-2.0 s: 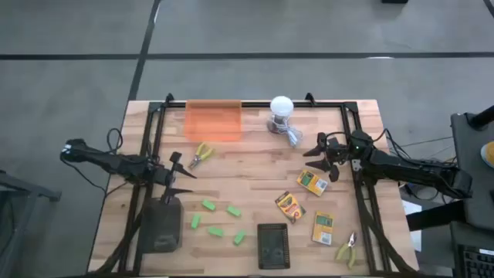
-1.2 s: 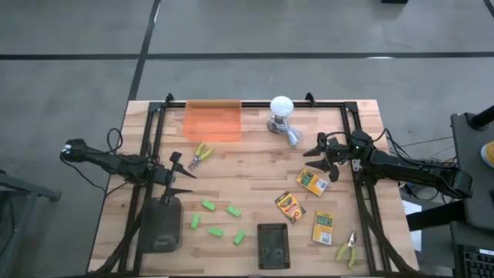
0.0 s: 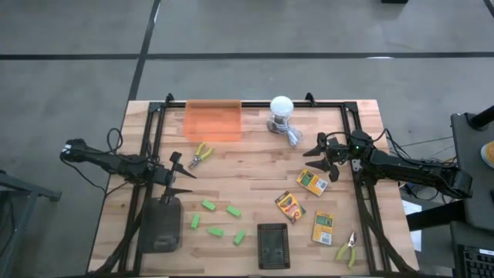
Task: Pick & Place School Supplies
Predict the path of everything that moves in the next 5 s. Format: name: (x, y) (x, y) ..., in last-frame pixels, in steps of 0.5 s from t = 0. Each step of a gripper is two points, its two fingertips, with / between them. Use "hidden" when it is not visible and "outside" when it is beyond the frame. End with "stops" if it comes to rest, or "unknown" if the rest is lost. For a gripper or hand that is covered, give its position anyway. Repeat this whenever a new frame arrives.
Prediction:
robot's left gripper: (198, 181)/(194, 193) (198, 181)/(194, 193) (198, 181)/(194, 194) (198, 179)/(195, 191) (198, 176)/(195, 189) (198, 175)/(196, 187) (209, 174)/(207, 188) (210, 177)/(210, 189) (202, 206)/(197, 218) (207, 207)/(202, 218) (209, 201)/(205, 213)

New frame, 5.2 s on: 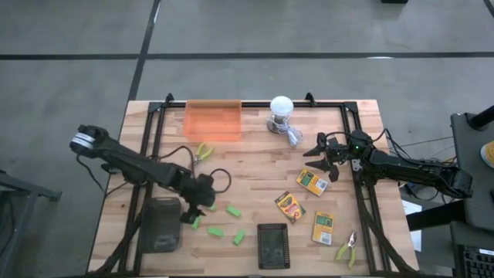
green eraser: (208, 205) hidden (208, 205) (208, 205) (209, 204) (209, 202) (209, 202) (215, 203) (224, 204) stops
robot's left gripper: (210, 205)/(205, 216) (210, 207)/(205, 217) (214, 200)/(210, 211) (211, 199)/(208, 210) (210, 199)/(206, 209) (209, 201)/(208, 205) (209, 202)/(208, 206) (217, 201)/(216, 205) (226, 202)/(224, 207) (229, 203)/(228, 207) (229, 198)/(228, 202)

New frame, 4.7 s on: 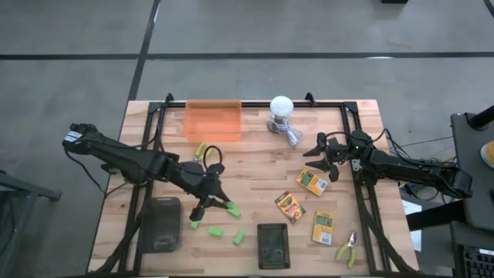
green eraser: (228, 204) (225, 198) (215, 177) (215, 143) (211, 120) hidden hidden (207, 128) hidden hidden (207, 128)
robot's left gripper: (230, 203)/(228, 207) (226, 196)/(225, 200) (216, 174)/(216, 178) (215, 141)/(217, 144) (208, 121)/(211, 122) (209, 123)/(212, 124) (208, 121)/(212, 123) (207, 121)/(211, 123) (216, 124)/(220, 127) (227, 144)/(228, 150) (229, 190)/(226, 196)

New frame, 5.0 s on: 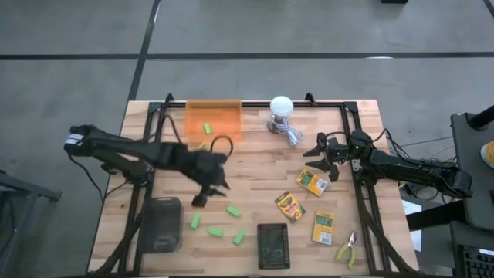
green eraser: (233, 211) (233, 211) (233, 211) (233, 211) (233, 211) (233, 211) (234, 210) (229, 191) (224, 172) (219, 145) (210, 119)
robot's left gripper: (229, 190)/(226, 196) (231, 200)/(229, 207) (232, 203)/(229, 209) (233, 206)/(231, 212) (233, 206)/(231, 212) (233, 206)/(230, 212) (232, 207)/(231, 211) (235, 200)/(234, 204) (224, 171)/(225, 176) (215, 143)/(217, 147) (206, 116)/(209, 118)

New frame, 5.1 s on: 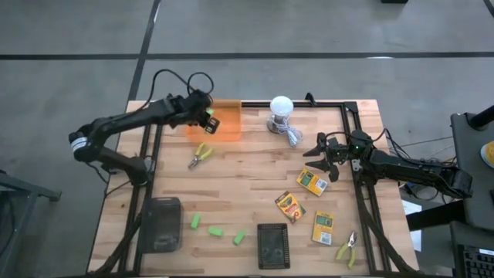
green eraser: (208, 114) hidden hidden hidden (215, 125) hidden (215, 125) stops
robot's left gripper: (204, 115)/(208, 117) (206, 120)/(209, 121) (210, 120)/(213, 122) (209, 120)/(214, 122) (213, 116)/(218, 118) (223, 127)/(226, 131) (229, 156)/(230, 163) (227, 188)/(227, 196) (216, 215)/(215, 225) (216, 219)/(214, 230) (212, 220)/(209, 231)

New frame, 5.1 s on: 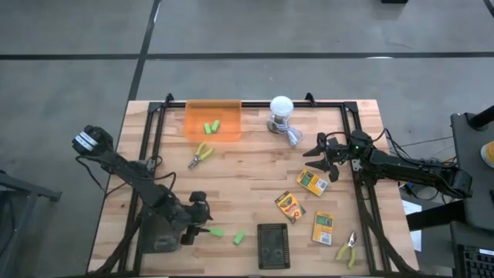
green eraser: (215, 231) (215, 231) (215, 231) (215, 231) (215, 230) (221, 207) (224, 164) (222, 134) (218, 122) hidden hidden
robot's left gripper: (212, 220)/(210, 231) (216, 227)/(214, 238) (218, 229)/(215, 240) (217, 230)/(216, 235) (216, 230)/(215, 234) (222, 206)/(222, 210) (228, 161)/(231, 164) (221, 131)/(224, 134) (212, 116)/(214, 118) (216, 117)/(219, 119) (224, 124)/(226, 126)

